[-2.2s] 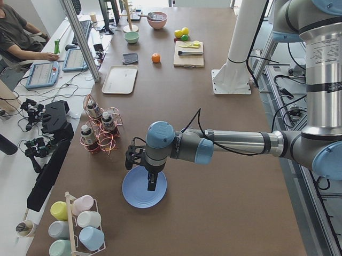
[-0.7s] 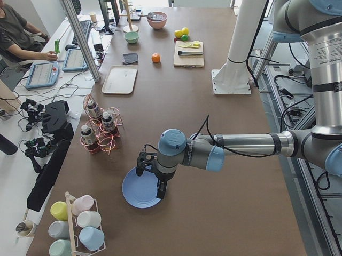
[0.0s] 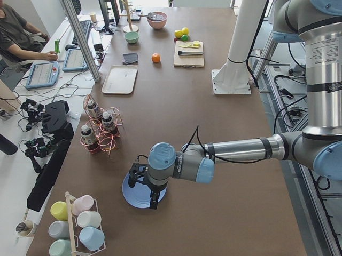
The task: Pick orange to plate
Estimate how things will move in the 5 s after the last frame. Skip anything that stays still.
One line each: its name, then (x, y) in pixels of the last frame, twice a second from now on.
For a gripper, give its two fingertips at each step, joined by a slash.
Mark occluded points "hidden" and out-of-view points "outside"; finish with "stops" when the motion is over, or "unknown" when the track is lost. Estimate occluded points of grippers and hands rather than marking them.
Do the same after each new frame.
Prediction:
blue plate: (144, 186) (144, 186) (144, 186) (144, 186) (144, 186) (143, 184) (141, 180) (140, 175) (142, 144) (145, 109) (153, 97)
left gripper: (153, 209)/(153, 205) (146, 217)/(146, 213) (139, 223)/(140, 219) (136, 220)/(137, 214) (133, 216)/(135, 209) (131, 212)/(133, 205) (129, 208)/(131, 202) (128, 203)/(129, 199) (137, 168)/(138, 164) (148, 127)/(148, 125) (158, 112)/(158, 110)
right gripper: outside outside (164, 16)/(164, 14) (163, 21)/(163, 19) (162, 26)/(162, 24) (162, 28)/(162, 26) (162, 29)/(162, 27) (162, 29)/(162, 27) (160, 38)/(160, 35) (159, 47)/(159, 45) (157, 53)/(157, 50)

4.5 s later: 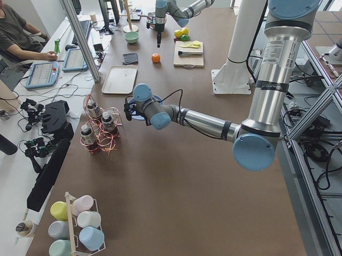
blue plate: (145, 107) (153, 96) (160, 86) (163, 85) (166, 83) (169, 81) stops
orange fruit: (156, 58) (156, 58) (156, 58) (156, 58) (156, 58) (156, 58) (156, 58) (157, 56) (160, 61) (165, 70) (170, 78)
left gripper: (148, 125)/(149, 123) (158, 111)/(158, 109) (168, 98)/(168, 96) (171, 96)/(171, 93) (175, 93)/(174, 91) (178, 92)/(177, 89) (178, 92)/(178, 90) (173, 96)/(173, 94) (168, 104)/(169, 102) (164, 114)/(164, 112) (160, 123)/(161, 121)
right gripper: (159, 47)/(159, 45) (157, 53)/(157, 51) (156, 59)/(156, 56) (156, 59)/(156, 56) (156, 60)/(156, 56) (156, 60)/(156, 57) (156, 60)/(156, 56) (157, 58)/(157, 55) (160, 62)/(160, 59) (165, 72)/(165, 68) (169, 79)/(170, 75)

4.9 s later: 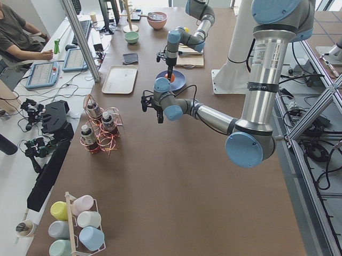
left gripper: (160, 123)/(161, 121) (159, 124)/(160, 121) (158, 125)/(158, 122) (157, 126)/(157, 123) (148, 147)/(149, 143) (141, 167)/(142, 163) (142, 171)/(143, 166) (144, 174)/(145, 170) (142, 174)/(143, 170) (138, 172)/(139, 167) (135, 169)/(136, 165)
right gripper: (169, 79)/(170, 76) (169, 76)/(169, 73) (168, 73)/(169, 69) (168, 69)/(168, 66) (161, 41)/(161, 38) (155, 13)/(155, 11) outside outside outside outside outside

